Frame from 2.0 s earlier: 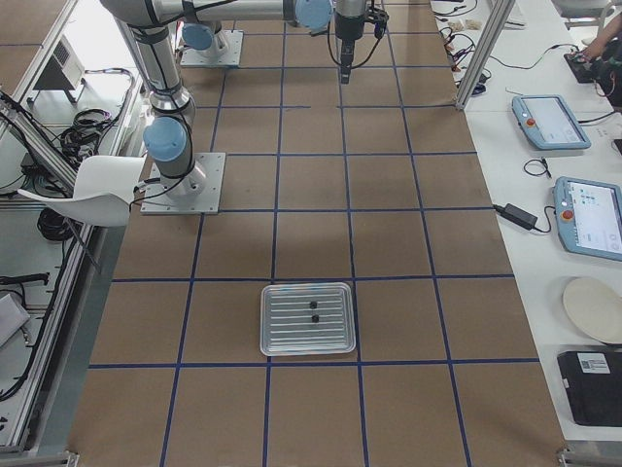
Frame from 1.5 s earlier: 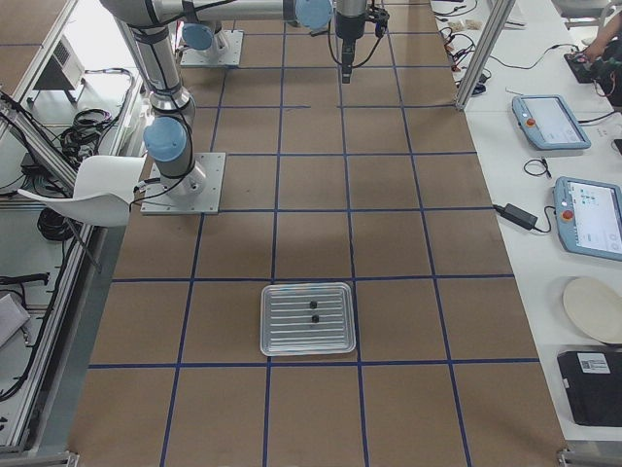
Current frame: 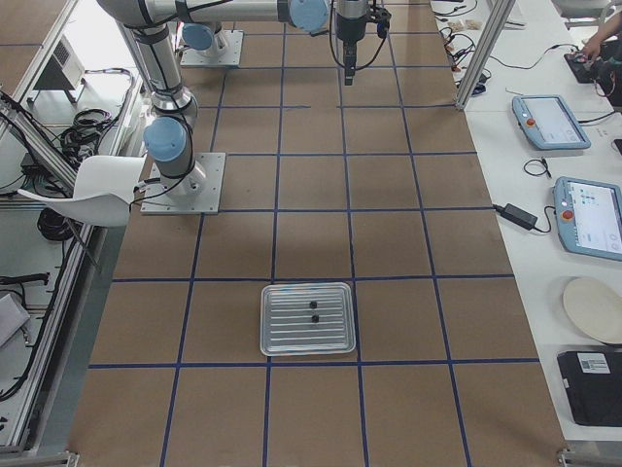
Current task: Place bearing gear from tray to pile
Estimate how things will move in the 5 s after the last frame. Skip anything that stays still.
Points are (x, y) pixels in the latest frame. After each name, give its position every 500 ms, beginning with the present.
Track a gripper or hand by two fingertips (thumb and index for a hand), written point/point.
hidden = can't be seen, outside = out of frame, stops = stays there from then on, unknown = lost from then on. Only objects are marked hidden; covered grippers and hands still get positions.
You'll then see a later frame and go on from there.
robot's right gripper: (348, 67)/(348, 85) (339, 98)/(342, 121) (318, 173)/(327, 203) (307, 261)/(326, 290) (304, 304)/(332, 323) (302, 315)/(330, 325) (307, 315)/(330, 323) (306, 316)/(329, 323) (308, 317)/(326, 324) (312, 320)/(320, 322) (308, 286)/(315, 290)

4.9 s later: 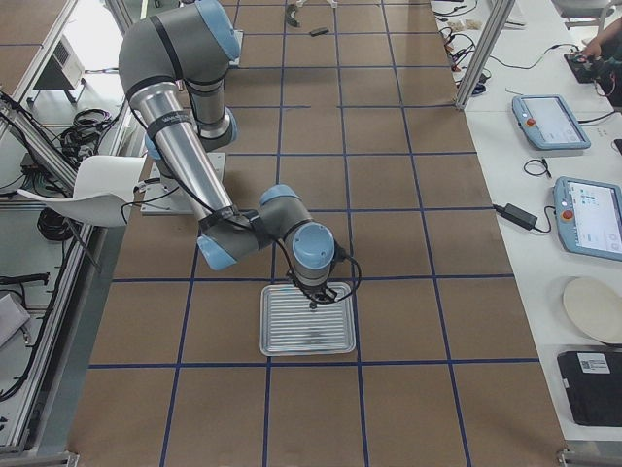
small black bearing gear: hidden hidden hidden (316, 119) (321, 112) (326, 105) (328, 101) (328, 101) (328, 101) hidden hidden
robot's left gripper: outside outside outside outside outside outside outside (333, 12)/(333, 25) (326, 64)/(327, 77) (327, 86)/(328, 99) (327, 93)/(329, 106)
robot's right gripper: (308, 295)/(315, 299) (305, 219)/(311, 225) (305, 151)/(308, 157) (317, 110)/(319, 115) (330, 94)/(331, 99) (329, 93)/(329, 100) (340, 78)/(340, 96) (347, 75)/(349, 97) (340, 108)/(350, 127) (325, 171)/(335, 195) (306, 239)/(314, 267)

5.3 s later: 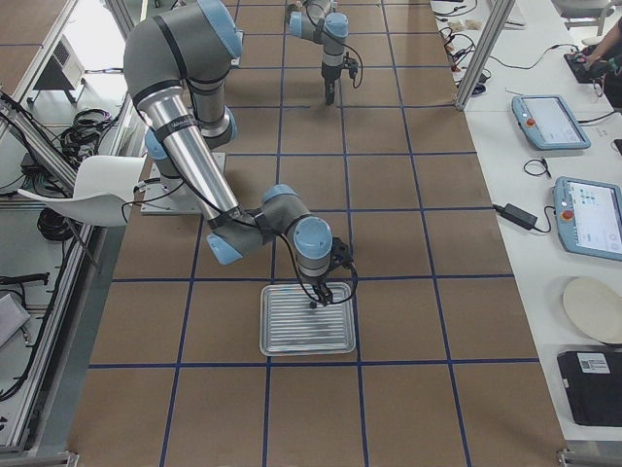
small black bearing gear: (328, 101) (332, 77) (335, 53) (338, 28) hidden hidden hidden hidden hidden hidden hidden
small black bearing gear: (313, 305) hidden hidden hidden hidden hidden (329, 187) (334, 158) (338, 128) (341, 106) (341, 106)
human hand: (590, 63)/(584, 63) (587, 50)/(580, 49) (584, 37)/(576, 34) (581, 23)/(572, 20) (556, 23)/(545, 16) (571, 43)/(563, 39) (591, 64)/(586, 66) stops
robot's left gripper: (326, 98)/(327, 108) (329, 97)/(330, 102) (337, 65)/(337, 70) (337, 28)/(336, 32) (328, 11)/(328, 15) (321, 10)/(321, 14) (323, 9)/(323, 15) outside/(328, 8) (330, 2)/(329, 13) (334, 9)/(332, 21) (335, 13)/(333, 24)
robot's right gripper: (308, 274)/(323, 300) (306, 289)/(324, 311) (305, 295)/(320, 311) (303, 301)/(313, 312) (307, 302)/(312, 307) (316, 259)/(320, 266) (327, 182)/(330, 188) (333, 127)/(334, 133) (340, 103)/(339, 108) (339, 104)/(339, 108) (345, 92)/(342, 108)

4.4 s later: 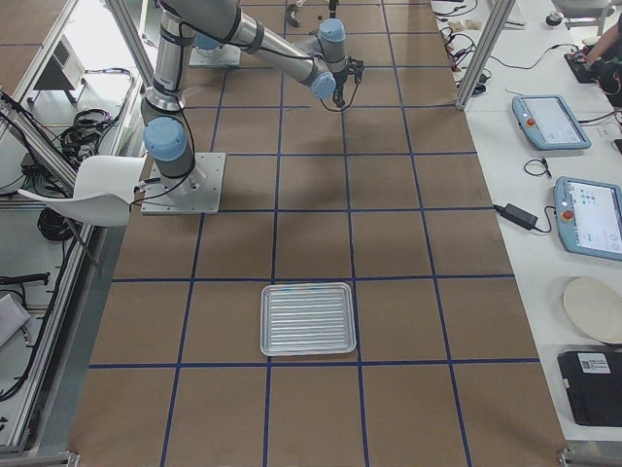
robot's left gripper: (334, 8)/(331, 20) (335, 11)/(332, 23) (338, 30)/(337, 42) (341, 66)/(342, 79) (342, 92)/(344, 106) (341, 100)/(343, 114) (341, 105)/(342, 111) (346, 88)/(346, 92) (351, 38)/(351, 41) (338, 15)/(337, 18) (328, 12)/(327, 15)
robot's right gripper: (340, 103)/(339, 107) (342, 98)/(340, 110) (355, 80)/(354, 97) (349, 64)/(346, 82) (326, 65)/(322, 82) (330, 66)/(330, 84) (343, 65)/(340, 83) (348, 68)/(343, 86) stops

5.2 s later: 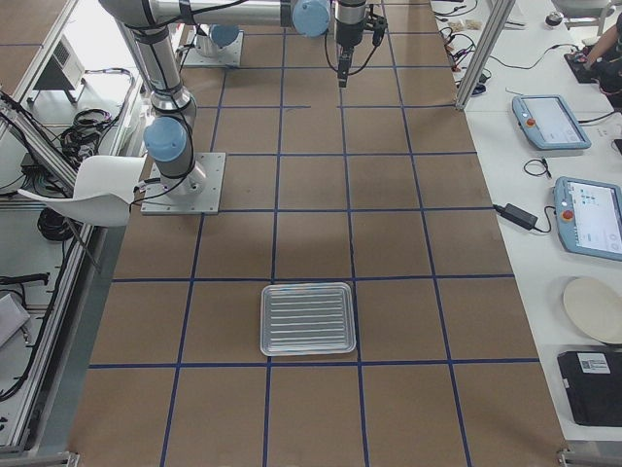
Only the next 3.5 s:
robot's left gripper: (326, 15)/(325, 18) (320, 20)/(319, 23) (317, 20)/(316, 23) (319, 11)/(317, 19) outside/(323, 10) outside stops

